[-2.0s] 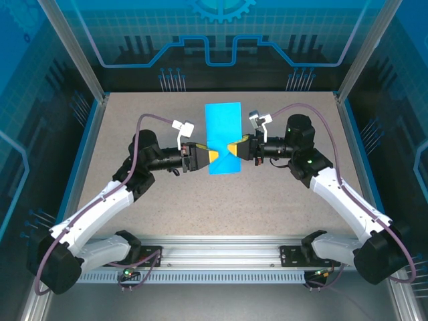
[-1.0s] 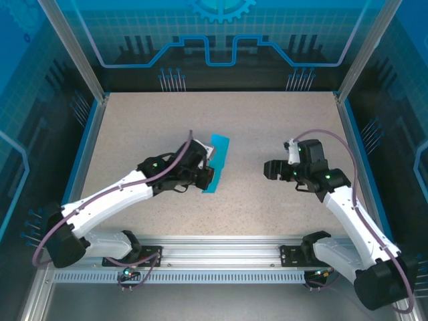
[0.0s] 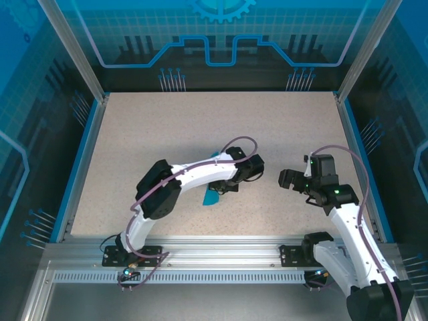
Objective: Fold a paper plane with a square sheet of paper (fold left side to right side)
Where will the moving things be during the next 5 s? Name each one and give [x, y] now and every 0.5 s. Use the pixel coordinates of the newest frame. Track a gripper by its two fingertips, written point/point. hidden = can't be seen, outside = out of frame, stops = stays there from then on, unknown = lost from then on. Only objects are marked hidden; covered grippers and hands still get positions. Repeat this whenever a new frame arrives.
blue paper sheet: [213, 178] [216, 182] [217, 183] [217, 183] [217, 183] [217, 184] [218, 184] [219, 184] stops
robot's left gripper: [215, 187]/[215, 187] [220, 188]/[224, 189] [216, 181]/[232, 181] [191, 185]/[204, 179] [197, 187]/[209, 181] [199, 192]/[210, 185] [203, 190]/[213, 185] [207, 190]/[212, 187] [210, 190]/[213, 189] stops
robot's right gripper: [284, 177]/[307, 182] [279, 180]/[301, 185] [266, 182]/[286, 186] [236, 176]/[242, 176] [226, 168]/[227, 168] [227, 171]/[227, 171] [227, 171]/[227, 171] [226, 171]/[227, 171] [225, 169]/[228, 169] [227, 169]/[237, 166] [219, 208]/[232, 192]

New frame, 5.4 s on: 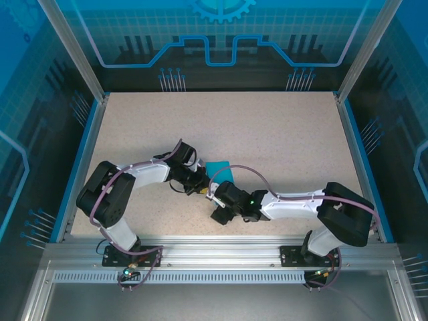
robot's left gripper: [212, 190]/[212, 190] [212, 190]/[212, 189] [202, 180]/[207, 176] [214, 176]/[215, 175] [219, 179]/[219, 179] stops
robot's right gripper: [215, 212]/[226, 195] [216, 201]/[217, 199] [216, 202]/[216, 202] [210, 202]/[210, 202] [213, 198]/[213, 198] [219, 192]/[219, 192] [223, 191]/[223, 191] stops

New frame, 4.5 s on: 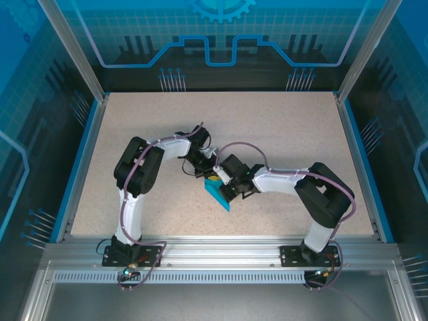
robot's left gripper: [220, 180]/[220, 180] [217, 179]/[221, 177] [201, 165]/[207, 163] [205, 180]/[208, 179] [212, 186]/[213, 185] [212, 188]/[213, 188] stops
robot's right gripper: [224, 192]/[224, 192] [224, 192]/[224, 192] [221, 191]/[221, 191] [221, 192]/[221, 192] [221, 192]/[221, 192] [221, 192]/[221, 192] [221, 192]/[221, 192] [221, 187]/[225, 184] [215, 202]/[217, 202] [219, 205]/[221, 205] [221, 205]/[223, 205]

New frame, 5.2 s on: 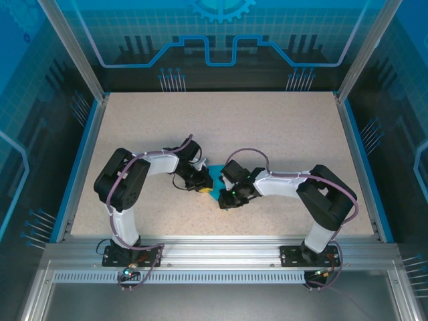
robot's left gripper: [211, 190]/[212, 190] [209, 182]/[214, 181] [212, 196]/[215, 195] [215, 197]/[217, 197] [215, 196]/[217, 196] [214, 196]/[215, 196] [206, 190]/[206, 190] [200, 178]/[201, 178] [212, 192]/[212, 192] stops

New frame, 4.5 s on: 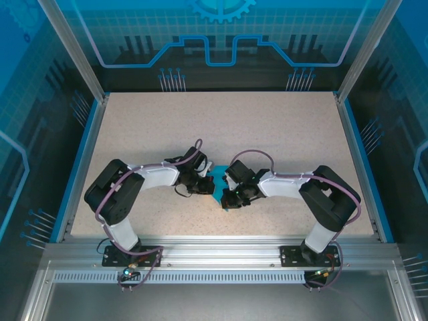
robot's left gripper: [212, 192]/[212, 192] [212, 192]/[213, 192] [212, 192]/[213, 192] [212, 192]/[213, 192] [212, 192]/[213, 192] [212, 192]/[213, 192] [203, 177]/[213, 175] [195, 185]/[207, 180] [197, 188]/[209, 182] [204, 190]/[214, 185] [211, 184]/[216, 182]
robot's right gripper: [224, 207]/[224, 207] [228, 211]/[228, 211] [227, 209]/[227, 209] [216, 198]/[216, 198] [217, 201]/[217, 201] [228, 210]/[228, 210] [230, 191]/[238, 189] [221, 185]/[227, 183] [226, 184]/[226, 184] [227, 185]/[227, 185] [229, 182]/[235, 179]

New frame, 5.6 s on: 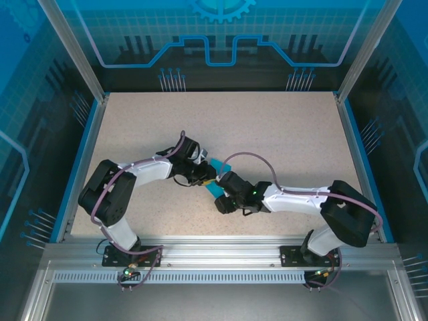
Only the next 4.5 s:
robot's left gripper: [213, 181]/[217, 179] [214, 180]/[217, 178] [213, 182]/[216, 180] [203, 184]/[213, 178] [198, 170]/[207, 163] [204, 184]/[210, 181] [211, 186]/[218, 182] stops
robot's right gripper: [220, 203]/[228, 198] [219, 200]/[226, 195] [221, 197]/[224, 195] [222, 197]/[223, 196] [223, 202]/[224, 202] [222, 199]/[223, 199] [221, 198]/[222, 198] [221, 199]/[222, 198] [220, 195]/[226, 194] [221, 190]/[226, 190]

